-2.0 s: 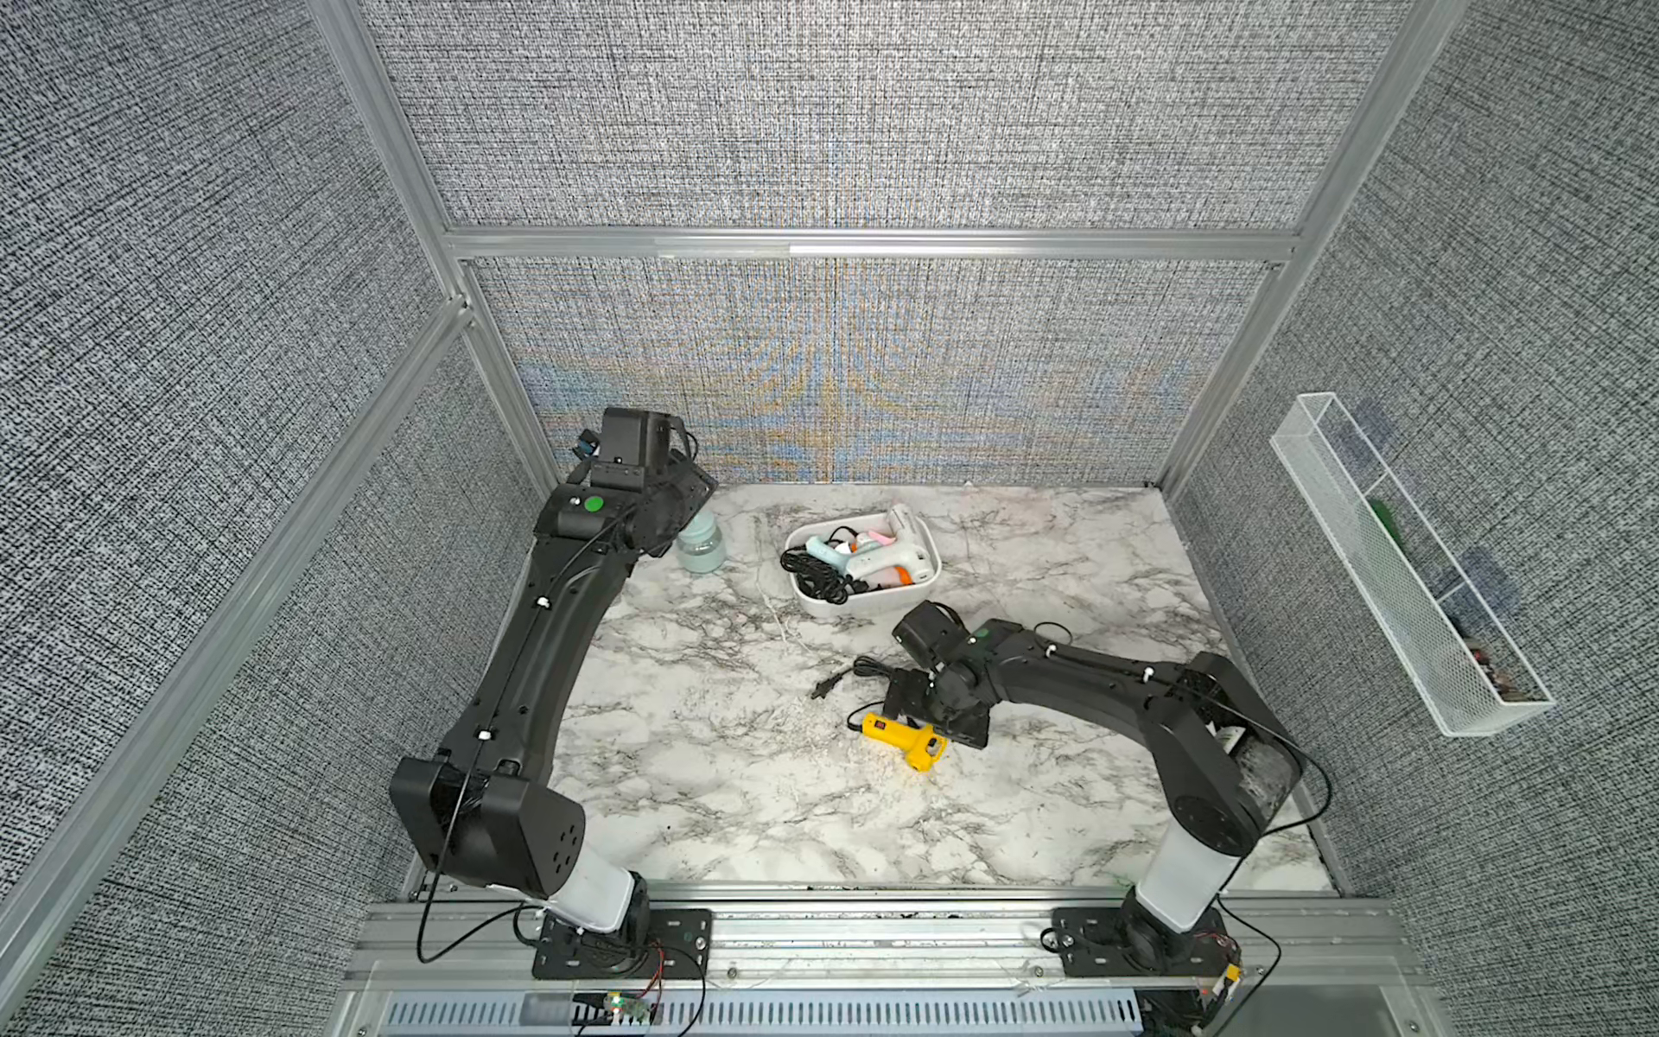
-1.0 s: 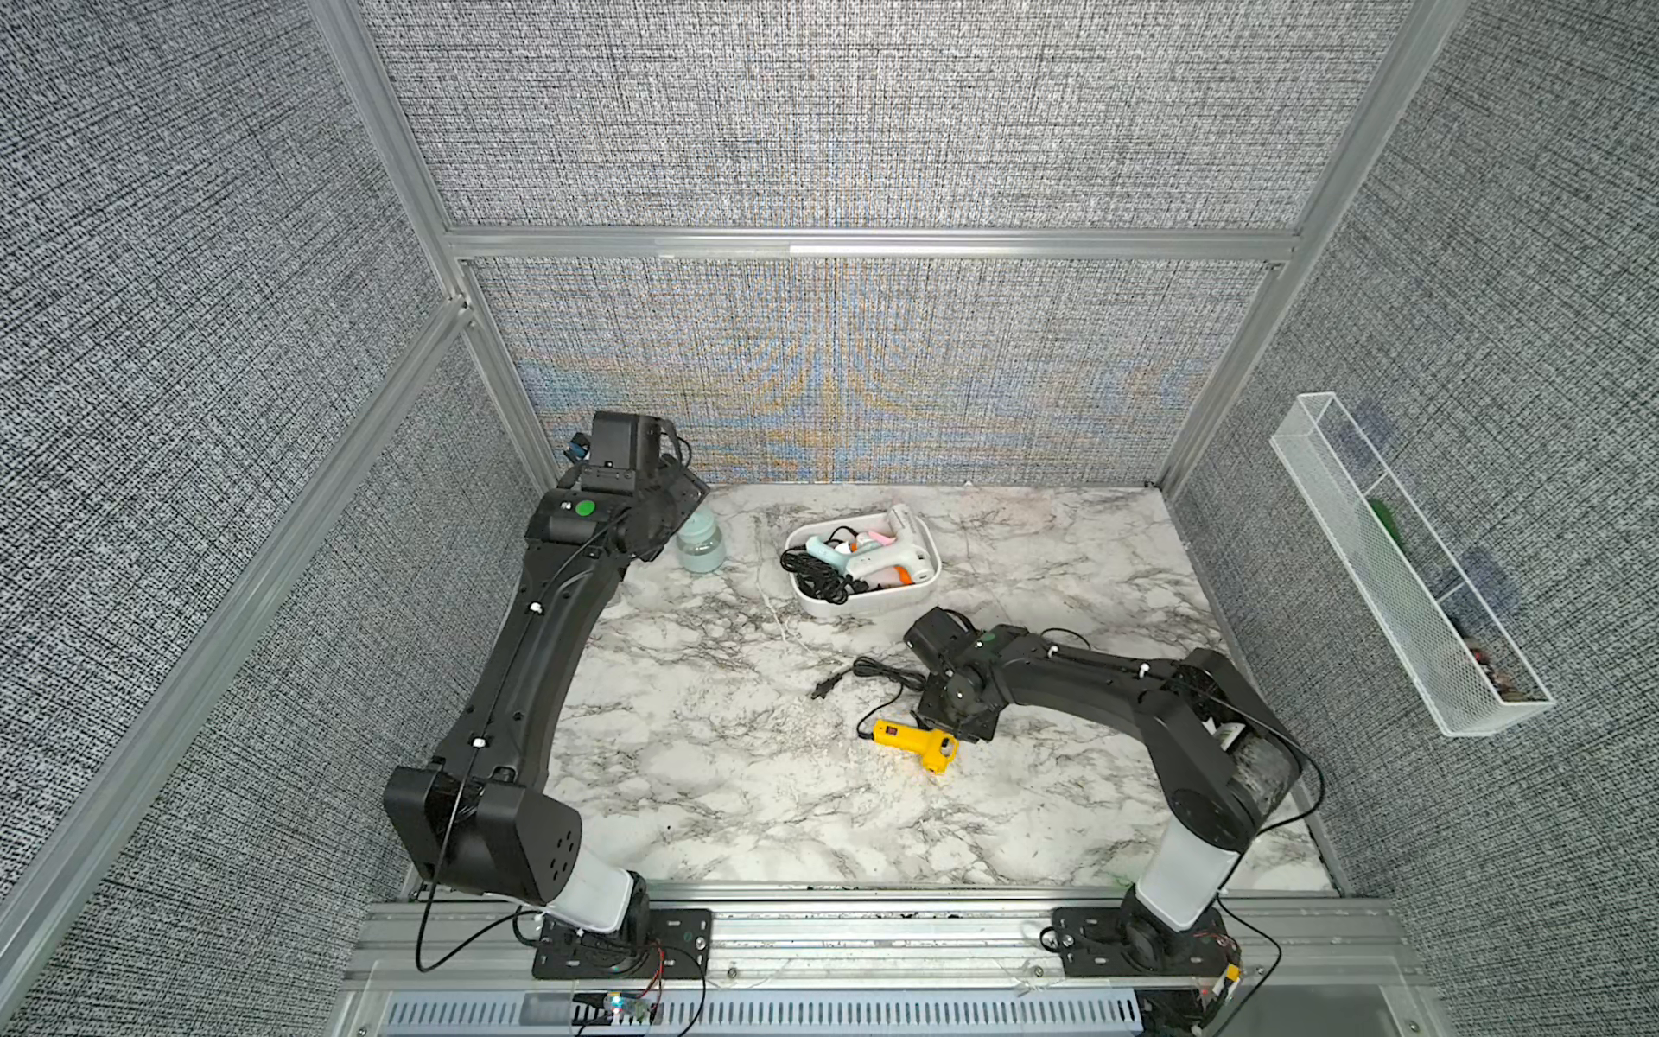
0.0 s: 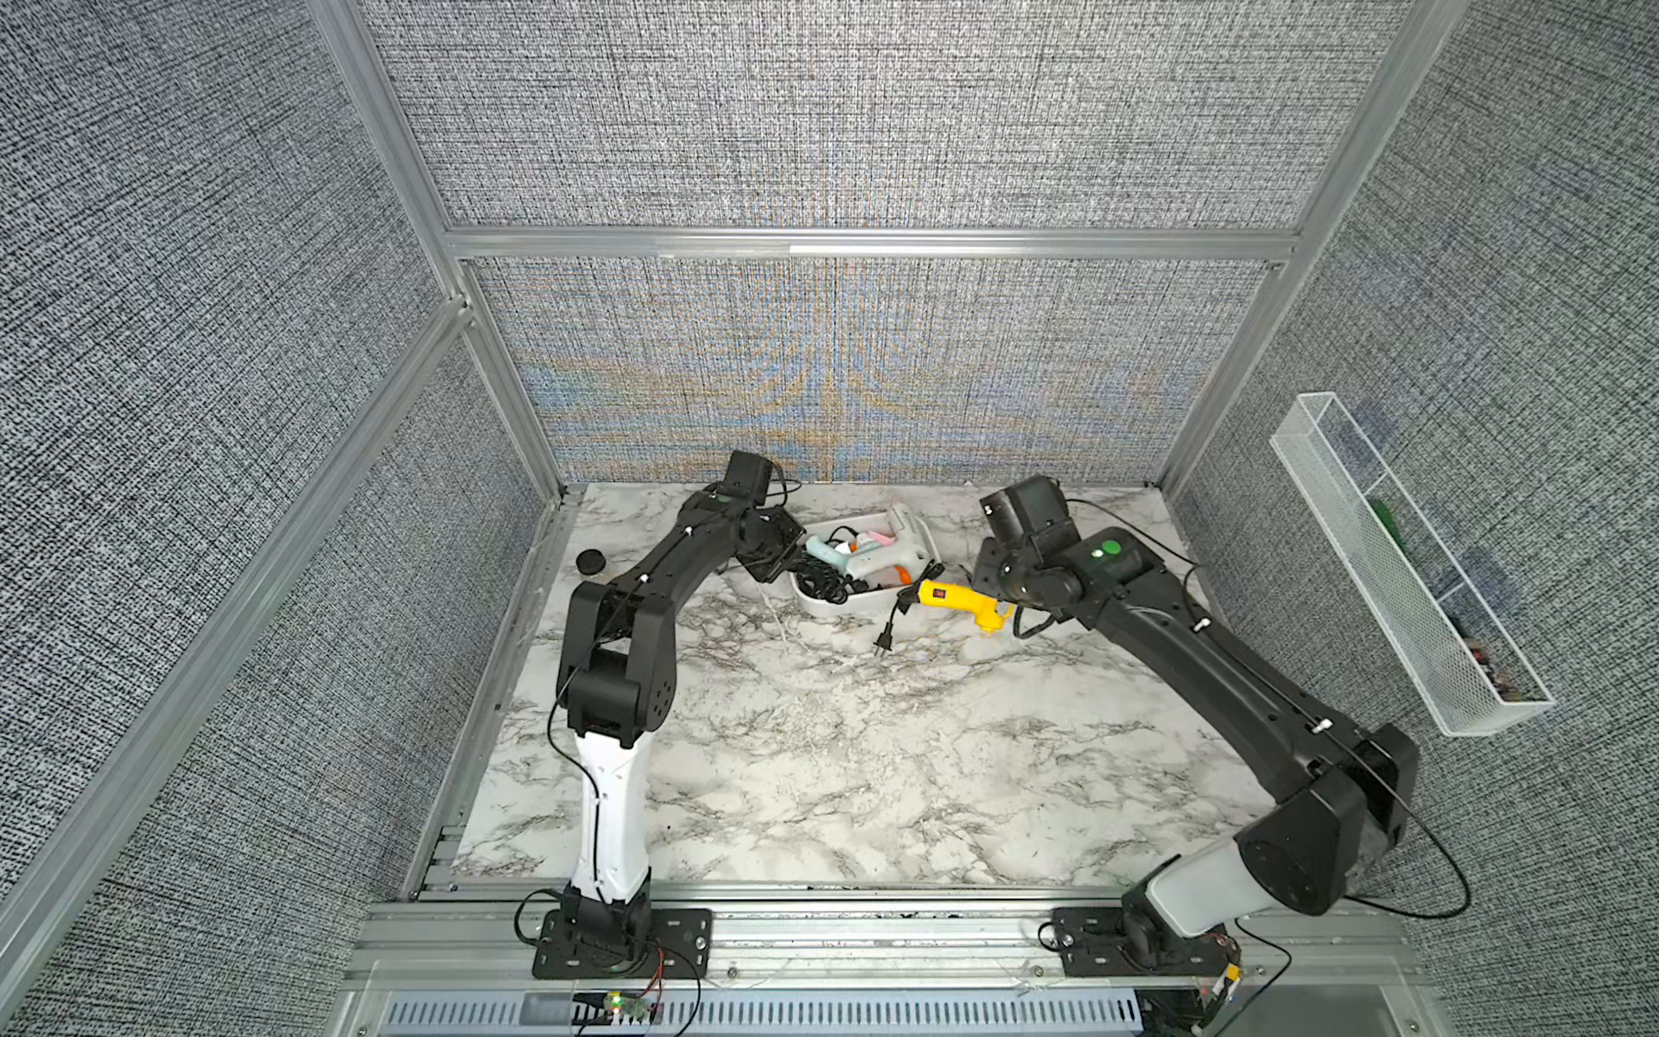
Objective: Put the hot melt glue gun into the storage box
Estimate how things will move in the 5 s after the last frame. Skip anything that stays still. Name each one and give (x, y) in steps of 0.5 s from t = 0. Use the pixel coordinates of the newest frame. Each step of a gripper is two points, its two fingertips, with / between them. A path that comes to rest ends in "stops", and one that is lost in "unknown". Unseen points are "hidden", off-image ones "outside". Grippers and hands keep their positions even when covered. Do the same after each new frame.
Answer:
yellow glue gun: (964, 604) (974, 577) (979, 558) (977, 555) (971, 547) (957, 528) (904, 513) (882, 534) (885, 544) (879, 539) (863, 547)
robot's left gripper: (802, 558)/(803, 556) (824, 570)/(825, 569) (807, 504)/(819, 492) (798, 568)/(800, 567) (812, 581)/(814, 580) (799, 547)/(821, 533) (755, 527)/(782, 508) (727, 555)/(754, 536) stops
robot's right gripper: (987, 568)/(1014, 576) (999, 543)/(1027, 551) (1002, 515)/(1031, 521) (1003, 514)/(1032, 521) (1002, 516)/(1031, 522) (991, 488)/(1020, 494) (918, 463)/(945, 463) (890, 502)/(914, 498) (890, 509)/(913, 505) (886, 504)/(908, 498) (870, 508)/(891, 500)

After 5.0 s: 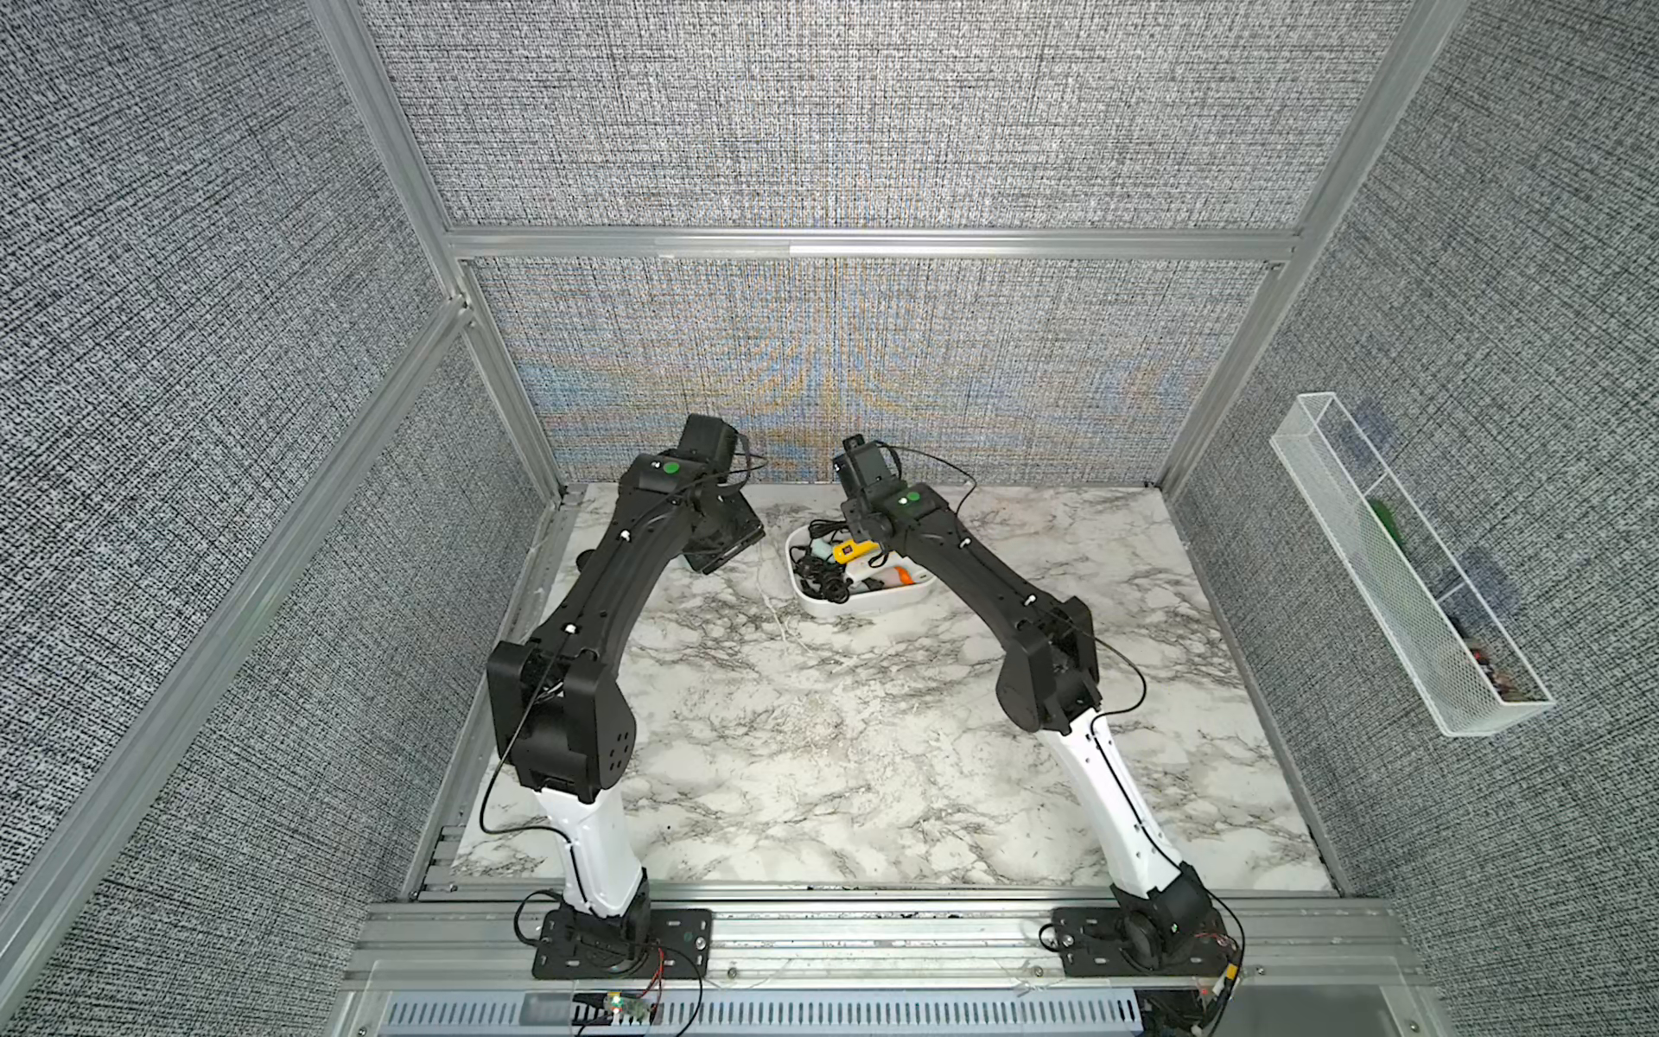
robot's right gripper: (870, 508)/(891, 500) (869, 521)/(898, 511) (852, 530)/(881, 519) (845, 508)/(895, 492) (892, 507)/(911, 504) (892, 522)/(906, 520) (861, 498)/(900, 493) (855, 521)/(883, 518) (841, 521)/(855, 520) (848, 526)/(862, 526) (874, 551)/(876, 551)

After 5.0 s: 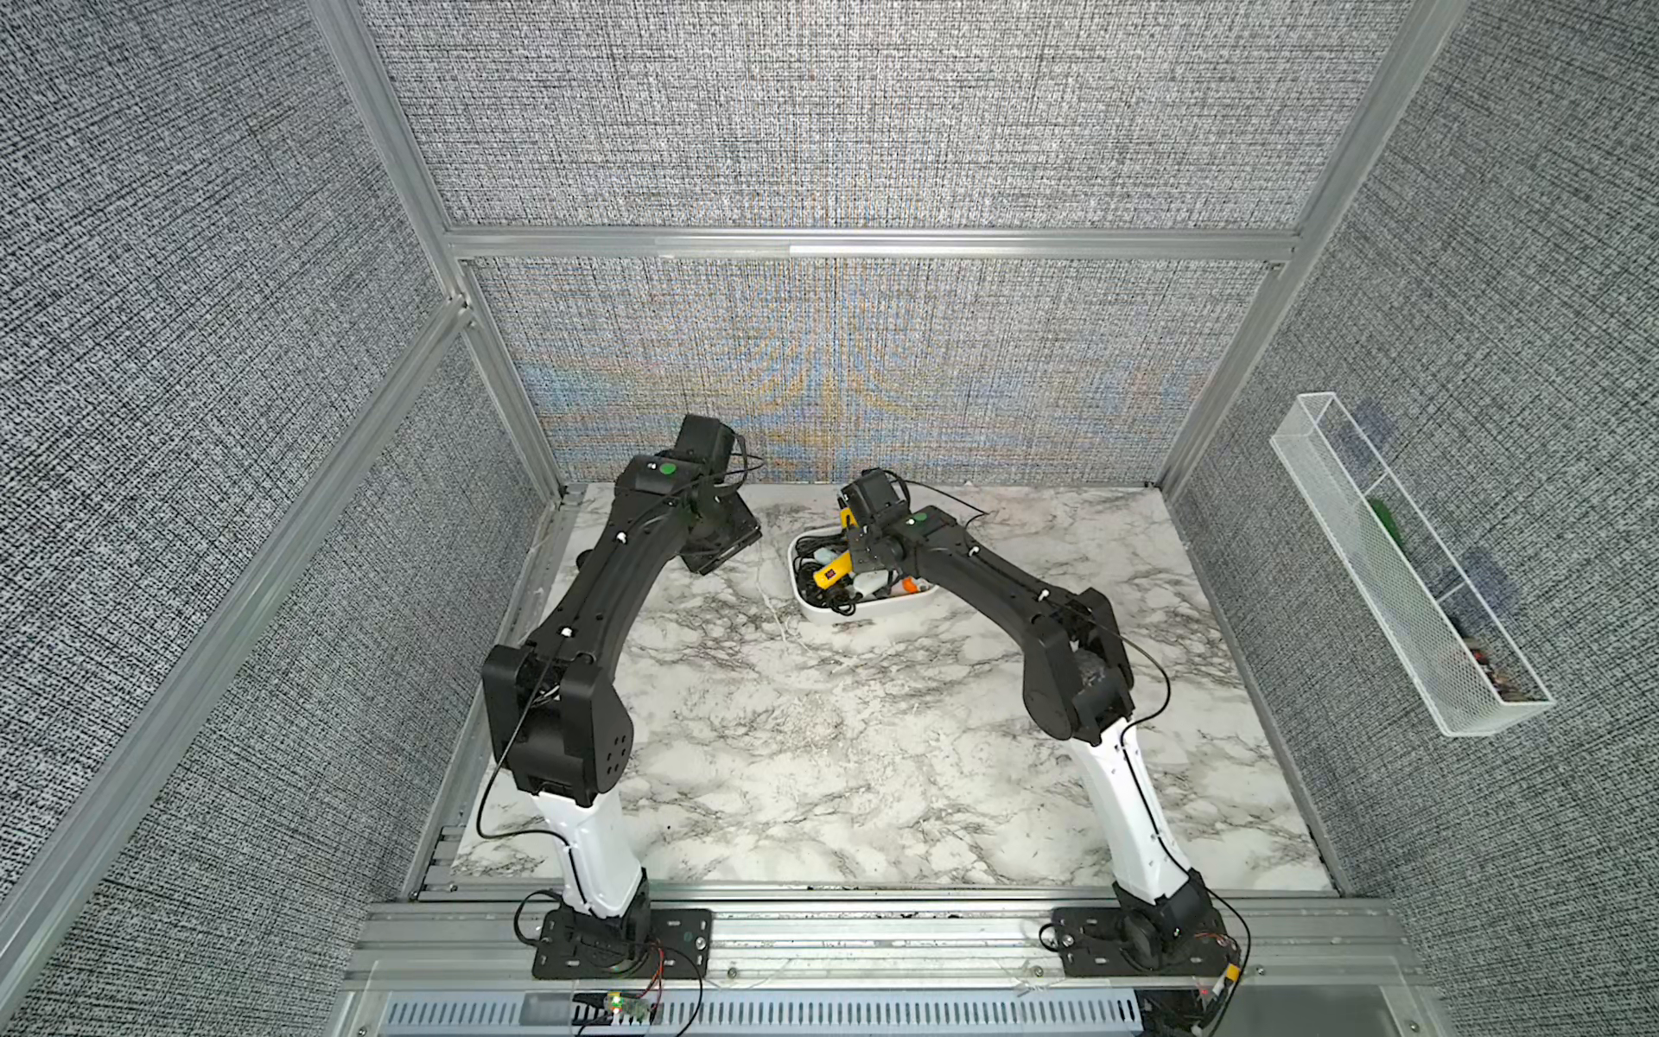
robot's left gripper: (722, 558)/(749, 539) (718, 559)/(745, 540) (716, 558)/(743, 539) (716, 558)/(743, 539) (716, 555)/(743, 536) (716, 556)/(743, 537) (712, 558)/(739, 538) (712, 559)/(739, 539) (711, 558)/(739, 539) (640, 546)/(684, 529) (575, 601)/(641, 581)
robot's right gripper: (875, 551)/(877, 550) (869, 544)/(893, 539) (897, 545)/(947, 539) (904, 545)/(940, 541) (923, 532)/(947, 529) (912, 508)/(937, 504) (907, 544)/(931, 544) (913, 544)/(938, 545) (913, 539)/(956, 541) (992, 509)/(1047, 517) (1049, 577)/(1115, 585)

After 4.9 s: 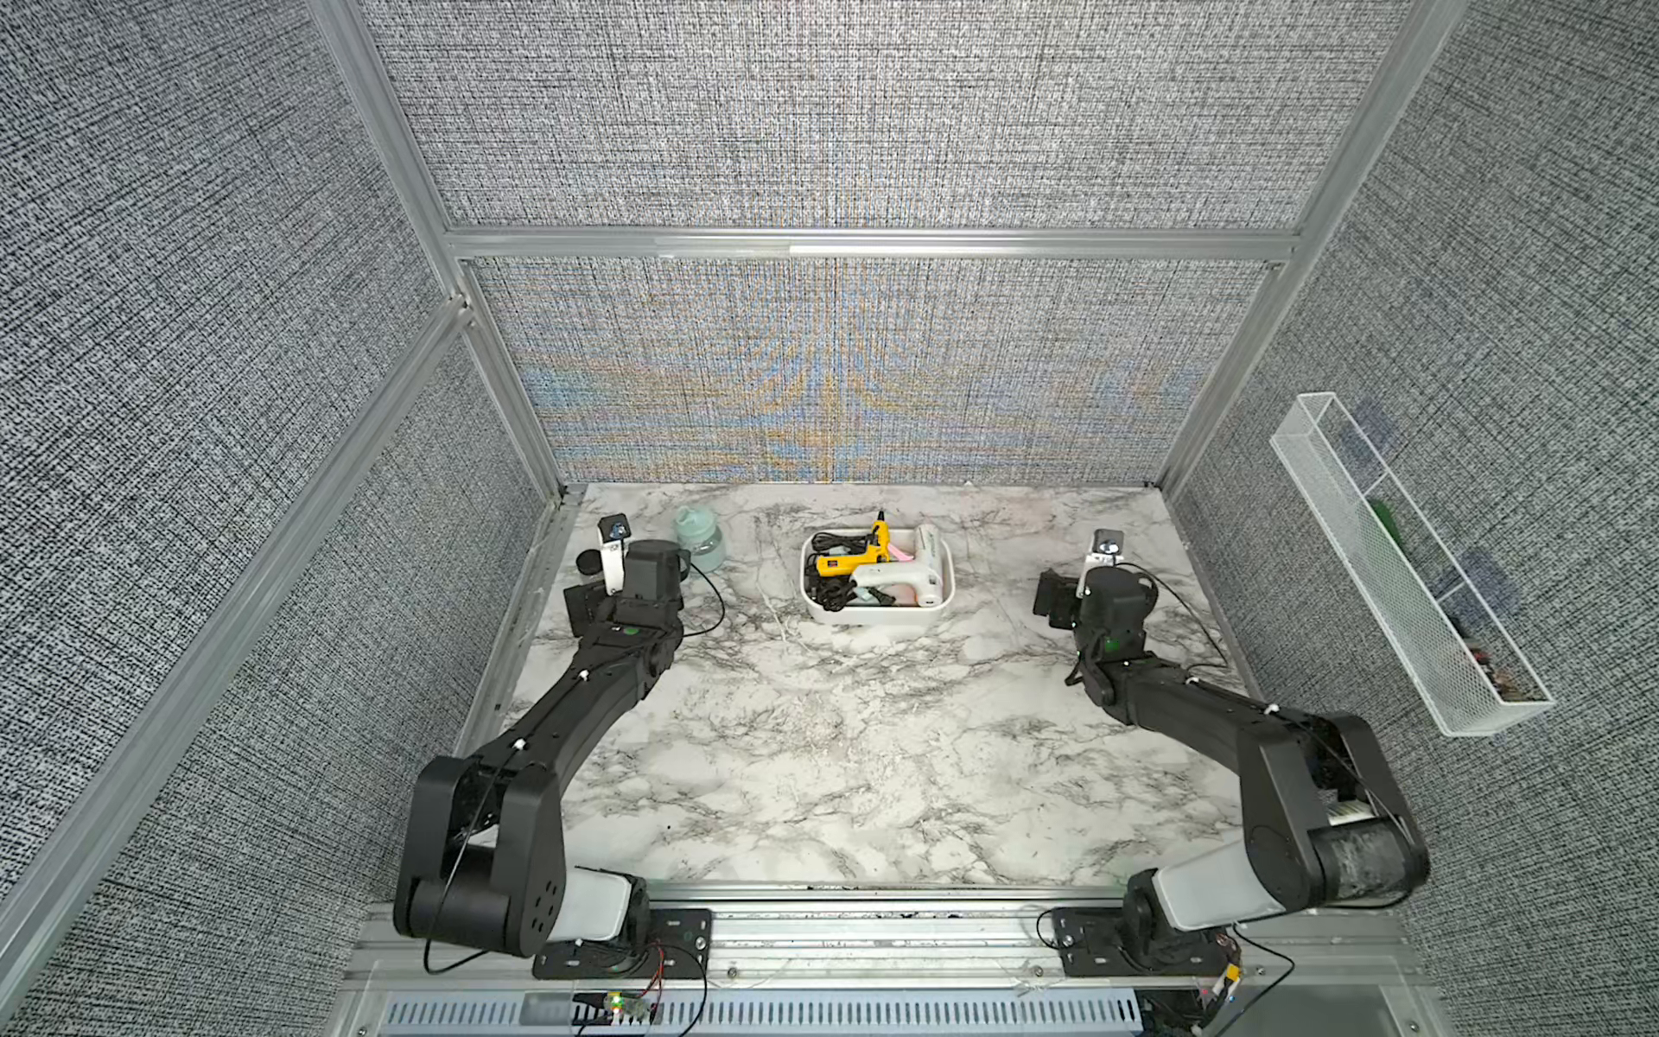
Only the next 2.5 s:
robot's left gripper: (577, 594)/(643, 575) (540, 633)/(604, 605) (559, 643)/(620, 621) (575, 643)/(638, 626) (580, 630)/(644, 616) (581, 630)/(645, 616)
robot's right gripper: (1050, 573)/(1116, 581) (1058, 602)/(1127, 605) (1068, 626)/(1135, 634) stops

